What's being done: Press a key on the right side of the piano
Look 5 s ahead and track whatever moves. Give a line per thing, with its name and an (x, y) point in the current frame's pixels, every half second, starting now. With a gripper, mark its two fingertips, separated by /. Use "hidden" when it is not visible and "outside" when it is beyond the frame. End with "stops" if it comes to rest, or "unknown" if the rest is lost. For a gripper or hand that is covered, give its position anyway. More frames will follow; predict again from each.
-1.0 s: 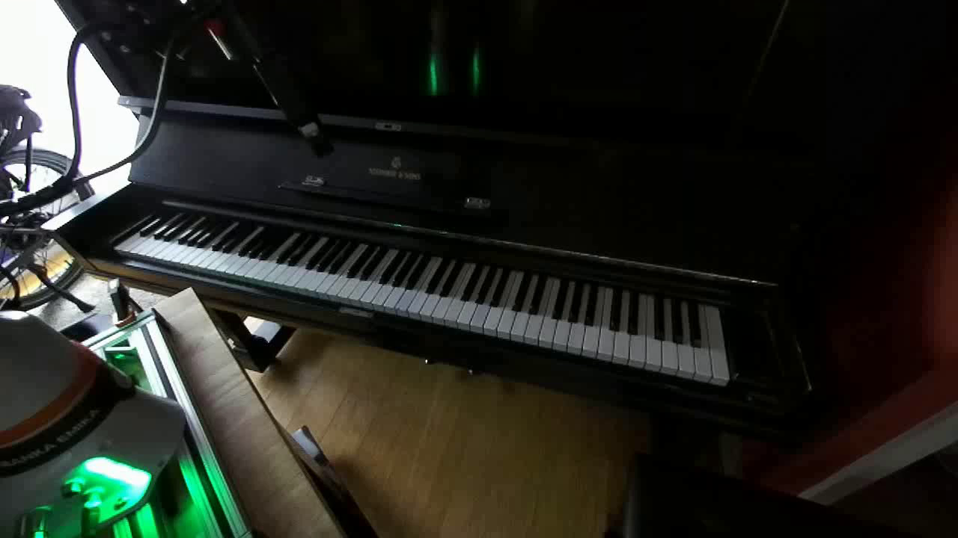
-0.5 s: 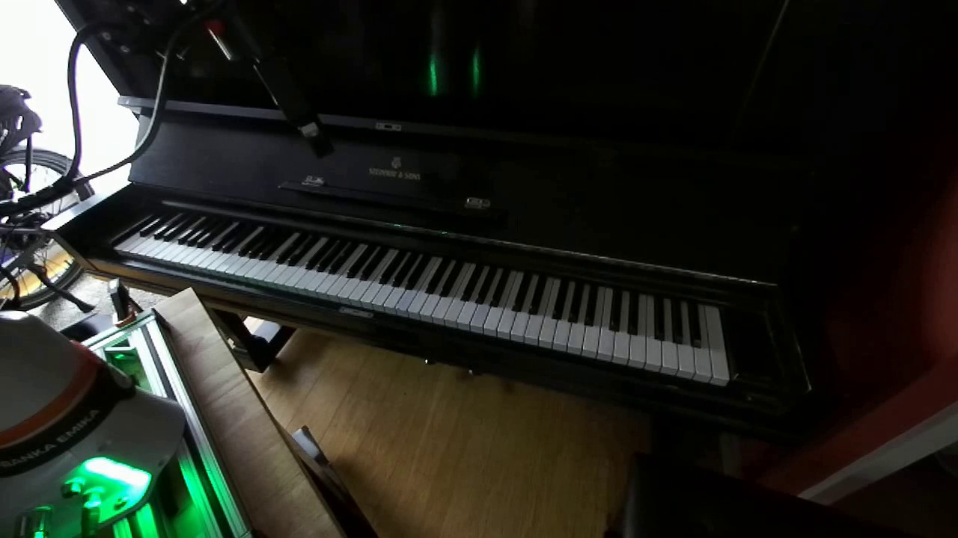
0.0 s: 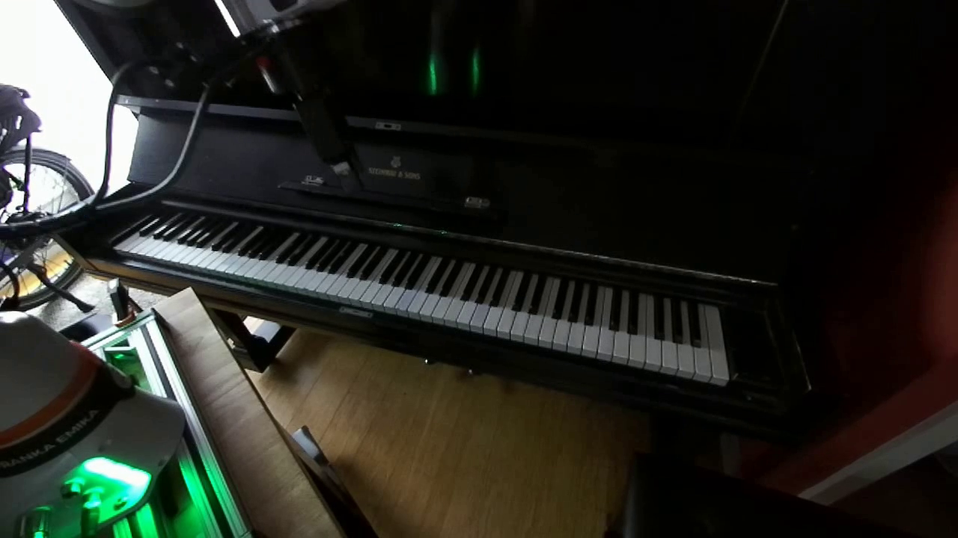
gripper: (360, 192)/(360, 175) (445, 276)/(441, 247) (457, 279)/(452, 249) (478, 298)/(477, 265) (515, 312)/(511, 292) (548, 306)/(548, 304) (569, 309)/(569, 309) (573, 311)/(573, 311) (575, 313)/(575, 312) (575, 314)/(575, 314) (578, 306)/(578, 306)

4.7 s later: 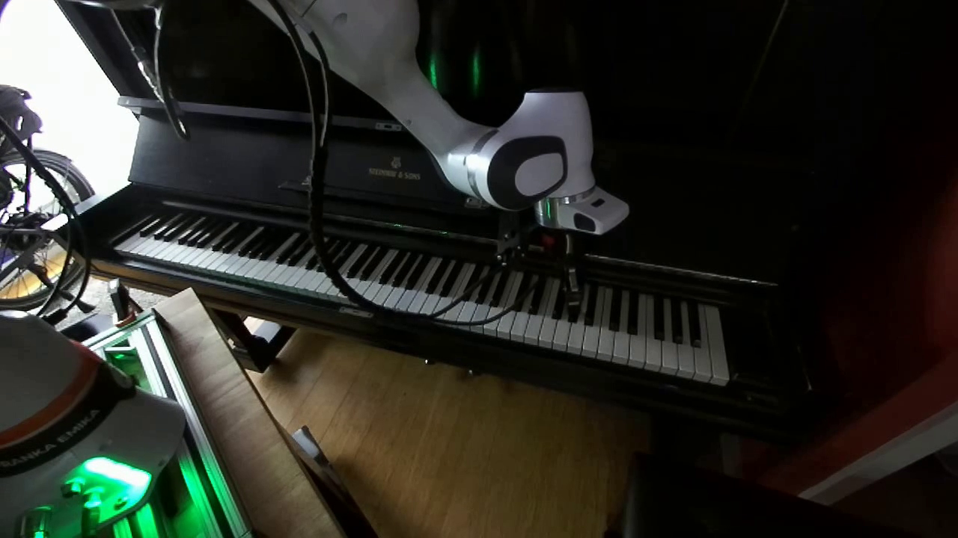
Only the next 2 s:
gripper: (575, 312)/(575, 312) (584, 300)/(583, 296) (581, 291)/(576, 270) (566, 276)/(556, 245) (540, 261)/(530, 231)

